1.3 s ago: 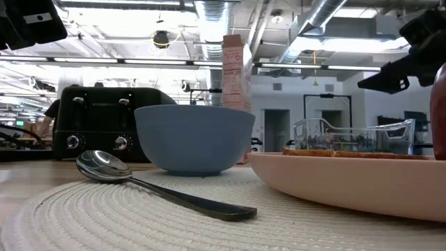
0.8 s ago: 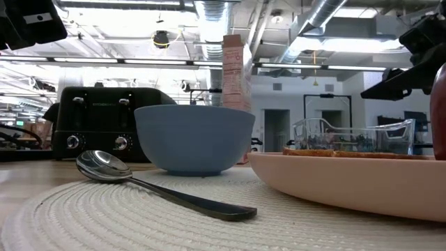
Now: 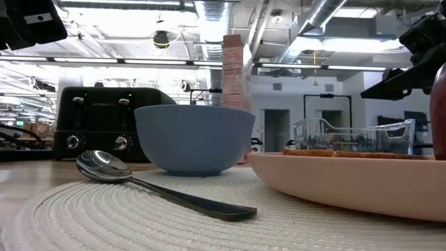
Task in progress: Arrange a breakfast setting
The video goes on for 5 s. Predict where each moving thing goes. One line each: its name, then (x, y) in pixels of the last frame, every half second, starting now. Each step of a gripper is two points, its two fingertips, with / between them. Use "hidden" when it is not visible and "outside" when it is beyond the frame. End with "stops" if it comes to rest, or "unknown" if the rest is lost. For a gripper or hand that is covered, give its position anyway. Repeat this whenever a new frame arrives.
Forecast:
robot's left gripper: outside (32, 38)/(1, 37) (28, 28)/outside outside outside (122, 9)/(120, 6) (129, 41)/(128, 41) (131, 63)/(129, 63) (127, 86)/(125, 89) (126, 91)/(123, 94) (125, 90)/(122, 93)

